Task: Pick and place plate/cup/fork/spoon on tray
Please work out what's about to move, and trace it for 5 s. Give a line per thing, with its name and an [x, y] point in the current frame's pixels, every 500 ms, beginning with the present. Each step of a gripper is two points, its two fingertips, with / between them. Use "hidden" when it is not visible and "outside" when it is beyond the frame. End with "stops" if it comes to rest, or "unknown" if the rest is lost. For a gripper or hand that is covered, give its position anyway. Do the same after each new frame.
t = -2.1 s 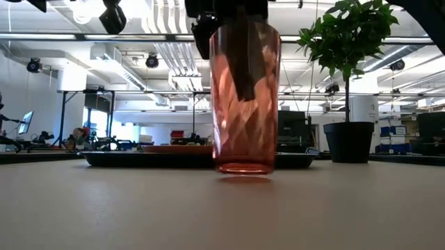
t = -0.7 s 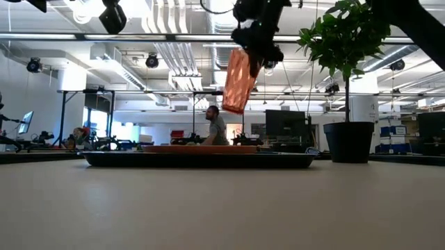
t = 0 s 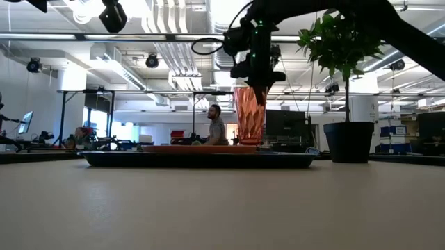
pink faceted translucent cup: [250, 116] [251, 118] [253, 124] [255, 128] [257, 129] [257, 129] [259, 129] stops
robot's left gripper: outside outside outside outside outside outside outside outside outside [122, 55]/[122, 51] [85, 105]/[85, 105]
robot's right gripper: [257, 89]/[257, 89] [258, 92]/[258, 92] [258, 99]/[258, 99] [261, 102]/[261, 102] [263, 104]/[263, 104] [262, 103]/[262, 103] [260, 102]/[263, 102] [262, 86]/[265, 87] [260, 48]/[263, 49] outside outside

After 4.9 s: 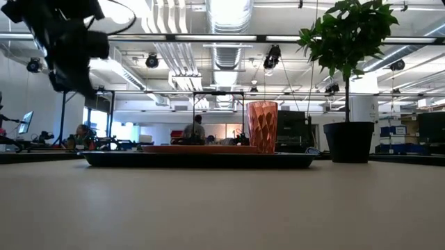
pink faceted translucent cup: [262, 130] [262, 130] [261, 130] [260, 130] [260, 130] [263, 130] [272, 129] [276, 128] [278, 127] [282, 127] [286, 126]
black tray: [200, 160] [199, 160] [198, 160] [197, 160] [197, 160] [198, 160] [202, 162] [204, 163] [205, 164] [207, 165] [212, 166]
orange plate: [200, 151] [199, 151] [198, 151] [197, 151] [197, 151] [198, 152] [200, 152] [202, 152] [204, 153] [206, 153] [211, 153]
robot's left gripper: [92, 94]/[92, 94] [89, 144]/[89, 144] [88, 141]/[88, 141] [84, 136]/[84, 136] [80, 143]/[80, 143] [89, 143]/[89, 143] [82, 153]/[82, 153] [59, 161]/[59, 161] [57, 159]/[57, 159] [72, 159]/[72, 159] [78, 153]/[78, 153]
robot's right gripper: outside outside [269, 56]/[269, 56] [278, 117]/[278, 117] [282, 129]/[282, 129] [282, 136]/[282, 136] [289, 137]/[289, 138] [298, 138]/[298, 138] [309, 136]/[310, 136] [327, 137]/[327, 137] [348, 135]/[348, 135]

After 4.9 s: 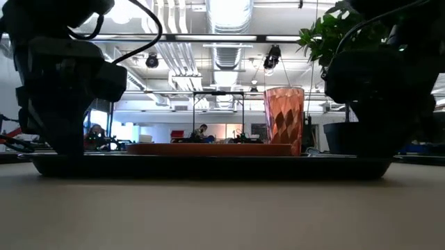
pink faceted translucent cup: [284, 126] [291, 126] stops
black tray: [210, 166] [220, 167] [220, 168] [224, 168] stops
orange plate: [209, 153] [217, 153] stops
robot's left gripper: [79, 153]/[79, 153] [60, 151]/[60, 151] [58, 144]/[58, 144] [60, 144]/[60, 144] [74, 107]/[74, 107] [103, 32]/[103, 32] [102, 12]/[102, 12] outside outside [86, 5]/[86, 5] [95, 38]/[95, 38]
robot's right gripper: [341, 135]/[341, 135] [360, 137]/[360, 137] [372, 136]/[372, 136] [370, 130]/[370, 131] [337, 71]/[337, 72] outside outside outside outside outside [410, 2]/[410, 2]

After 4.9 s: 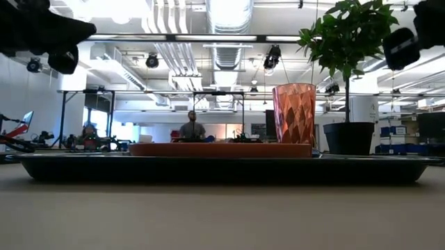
robot's left gripper: [94, 30]/[94, 30] [95, 44]/[95, 44] [55, 31]/[55, 31] [86, 44]/[86, 44] [96, 54]/[96, 54] [98, 63]/[98, 63] [99, 66]/[99, 66] [99, 70]/[99, 70] stops
robot's right gripper: outside [398, 24]/[398, 24] [403, 24]/[402, 24] [397, 26]/[397, 26] [361, 45]/[361, 45] [359, 54]/[358, 54] [358, 51]/[358, 51] stops

